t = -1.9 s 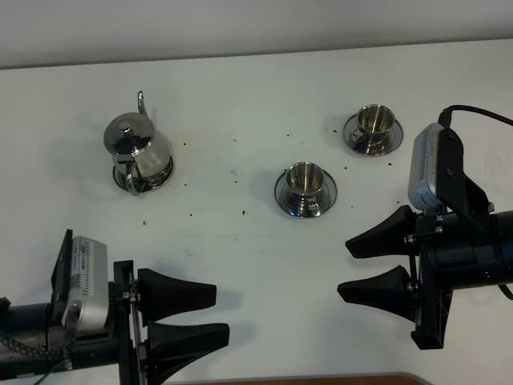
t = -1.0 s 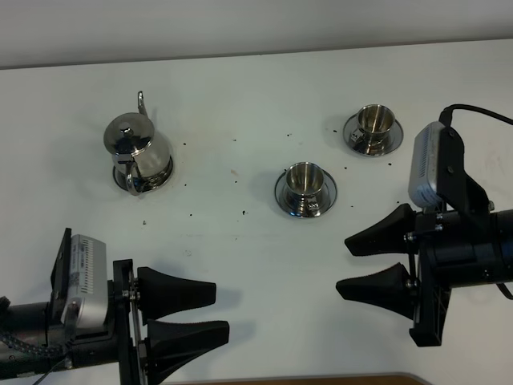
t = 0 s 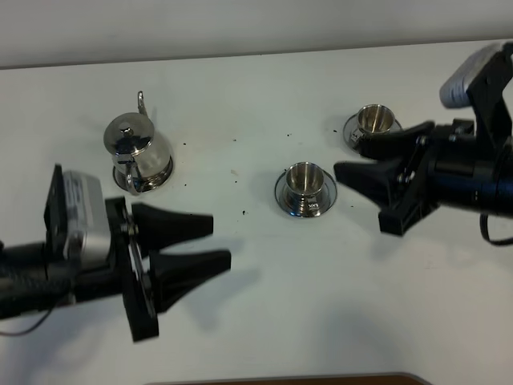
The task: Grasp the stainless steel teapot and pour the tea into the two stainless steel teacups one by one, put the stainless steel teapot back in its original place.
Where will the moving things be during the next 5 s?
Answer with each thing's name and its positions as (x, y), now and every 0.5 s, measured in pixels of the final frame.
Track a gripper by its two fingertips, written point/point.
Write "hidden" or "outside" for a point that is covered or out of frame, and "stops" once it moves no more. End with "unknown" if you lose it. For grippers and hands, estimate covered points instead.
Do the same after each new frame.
left gripper: (213, 225)/(231, 259) (173, 137)/(199, 152) (157, 95)/(169, 96) (157, 99)/(164, 100) (167, 102)/(172, 105) (178, 108)/(178, 114) (181, 111)/(179, 119) (181, 111)/(179, 119) (181, 109)/(179, 117) (181, 103)/(178, 111) (183, 114)/(191, 128)
right gripper: (360, 146)/(335, 172) (417, 72)/(381, 93) outside (419, 165)/(391, 191) outside outside outside outside outside outside outside

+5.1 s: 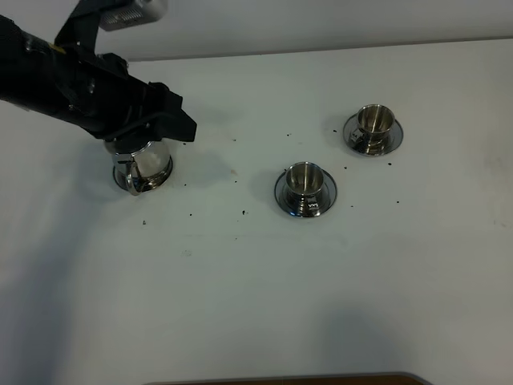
left gripper: (184, 118)/(195, 133) (173, 155)/(199, 167) (135, 173)/(173, 179) (99, 188)/(139, 190) (98, 186)/(137, 187) (104, 182)/(140, 183) (113, 184)/(147, 183) (118, 180)/(149, 179) (125, 176)/(141, 176) (128, 176)/(140, 175) (131, 175)/(139, 175)

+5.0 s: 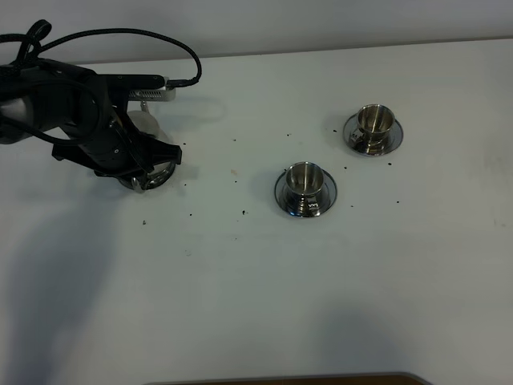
stainless steel teapot: (142, 146) (142, 146) (139, 138) (149, 136) (159, 134) (175, 135) (193, 136) (193, 131) (193, 125) (221, 108) (258, 90)
left gripper: (131, 175)/(139, 175) (131, 175)/(139, 175) (127, 168)/(135, 168) (130, 163)/(138, 166) (132, 158)/(140, 163) (145, 159)/(152, 164) (161, 162)/(168, 167) (160, 156)/(168, 161) (160, 150)/(167, 155) (186, 128)/(193, 134) (223, 107)/(229, 114)

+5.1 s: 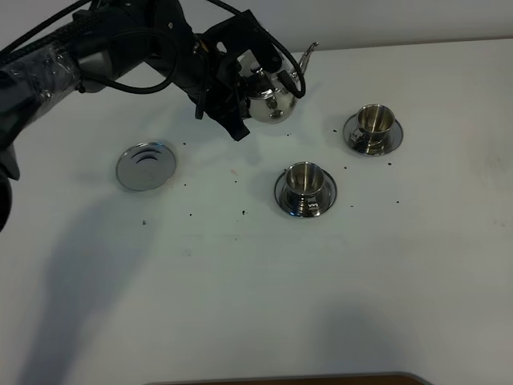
stainless steel teapot: (267, 87) (284, 90) (291, 91) (298, 91) (296, 88) (301, 86) (312, 86) (317, 87) (316, 88) (319, 81) (323, 77)
left gripper: (232, 103)/(237, 109) (250, 101)/(255, 108) (258, 97)/(262, 105) (266, 94)/(269, 102) (268, 85)/(269, 94) (276, 81)/(276, 89) (286, 80)/(285, 88) (292, 79)/(290, 87) (292, 78)/(290, 86) (295, 72)/(292, 80) (299, 66)/(296, 74)

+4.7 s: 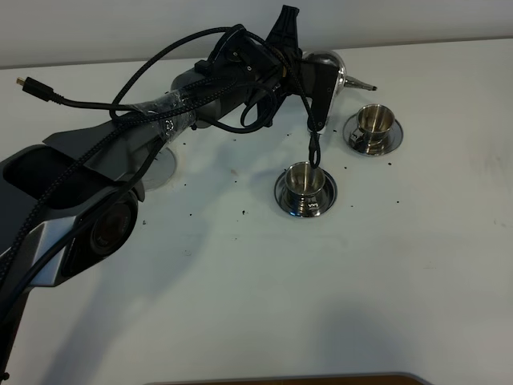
stainless steel teapot: (321, 77) (325, 77) (329, 77) (332, 77) (334, 75) (335, 73) (335, 71) (337, 69) (337, 67) stops
left gripper: (296, 67)/(293, 75) (301, 65)/(298, 73) (307, 63)/(303, 70) (312, 61)/(308, 68) (315, 59)/(310, 66) (317, 56)/(312, 63) (320, 53)/(314, 59) (322, 51)/(317, 58) (322, 49)/(317, 55) stops

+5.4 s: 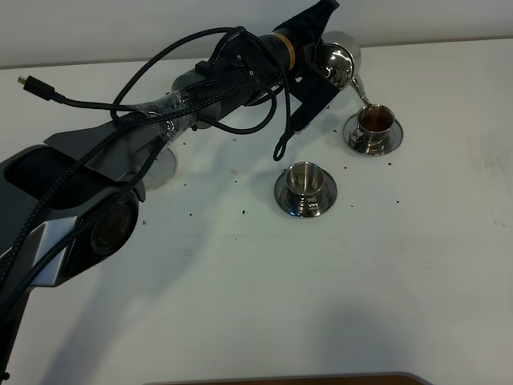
stainless steel teapot: (337, 63) (338, 60) (336, 62) (328, 65) (319, 74) (306, 89) (294, 105) (276, 108) (253, 120) (234, 138) (225, 146)
left gripper: (323, 44)/(317, 50) (325, 42)/(318, 47) (319, 46)/(313, 52) (307, 52)/(303, 59) (293, 66)/(291, 74) (276, 88)/(276, 96) (259, 110)/(261, 118) (236, 115)/(239, 123) (209, 126)/(212, 134) (192, 146)/(195, 154) (186, 154)/(189, 162)

